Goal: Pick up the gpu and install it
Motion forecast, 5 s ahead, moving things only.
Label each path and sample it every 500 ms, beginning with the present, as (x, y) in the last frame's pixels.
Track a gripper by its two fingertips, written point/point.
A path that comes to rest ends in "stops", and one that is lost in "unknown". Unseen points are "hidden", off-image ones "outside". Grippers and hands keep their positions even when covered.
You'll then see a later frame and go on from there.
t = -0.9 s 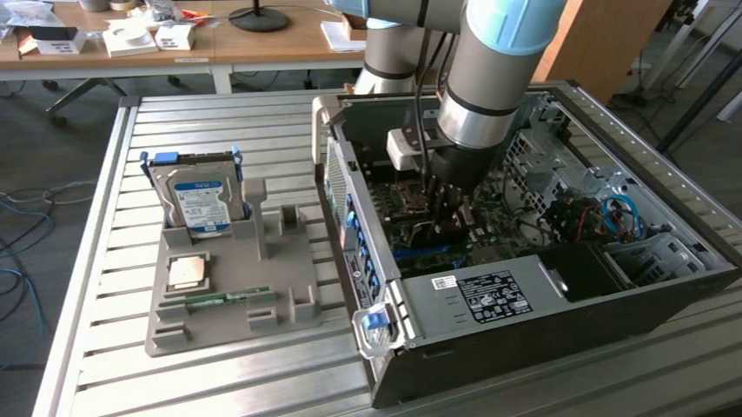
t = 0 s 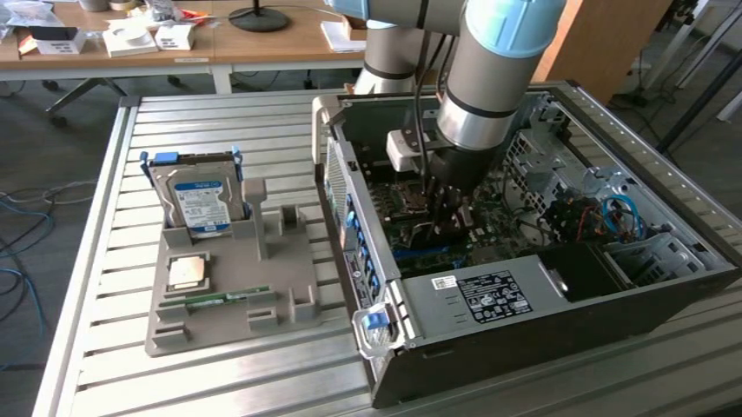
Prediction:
gripper: (431, 226)/(435, 234) (431, 226)/(435, 234) (431, 226)/(435, 234) (431, 226)/(435, 234) (431, 226)/(435, 234) (431, 225)/(435, 235) (430, 223)/(436, 236) (431, 219)/(437, 232) (434, 211)/(440, 225) (437, 202)/(443, 216) (439, 193)/(446, 207)

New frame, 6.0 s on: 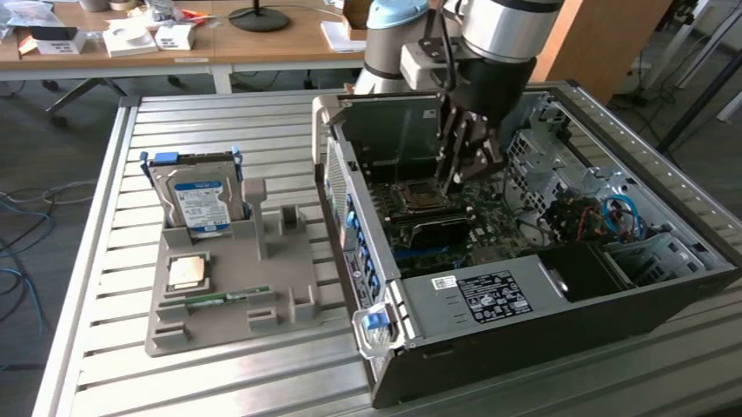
gripper: (446, 175)/(453, 188) (448, 168)/(455, 182) (448, 168)/(455, 182) (448, 168)/(455, 182) (448, 169)/(455, 182) (451, 175)/(451, 175) (451, 175)/(451, 175) (450, 177)/(450, 177) (449, 182)/(449, 182) (447, 187)/(447, 188) (445, 192)/(445, 192)

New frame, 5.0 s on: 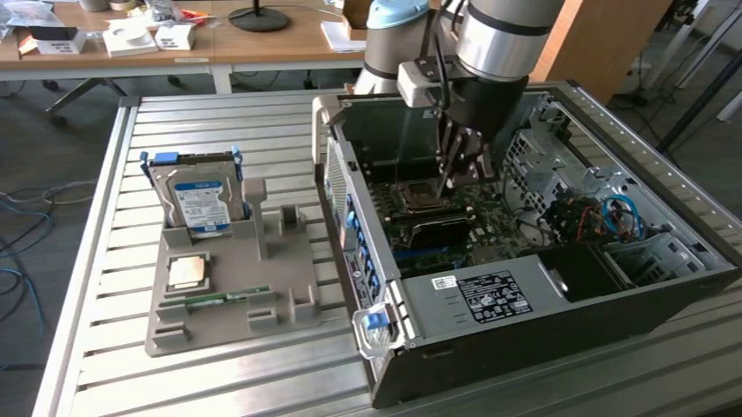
gripper: (445, 192)/(445, 192) (444, 197)/(444, 197) (442, 202)/(442, 202) (441, 206)/(441, 207) (440, 208)/(440, 209) (439, 208)/(439, 208) (435, 206)/(435, 206) (432, 206)/(432, 206) (430, 209)/(430, 210) stops

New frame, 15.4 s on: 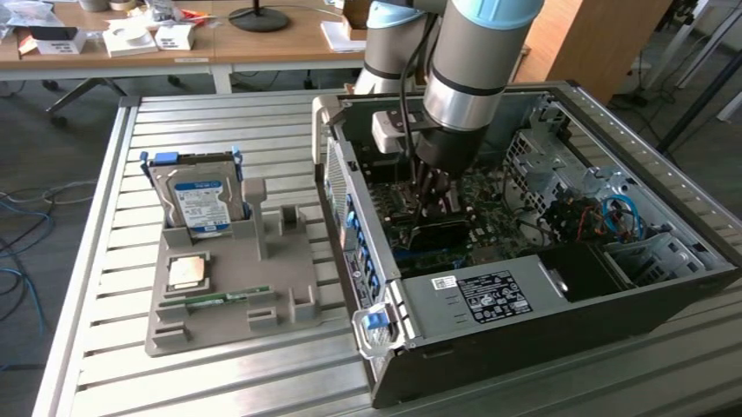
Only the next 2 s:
gripper: (423, 217)/(423, 218) (424, 213)/(424, 213) (426, 207)/(426, 207) (429, 198)/(429, 199) (431, 189)/(431, 189)

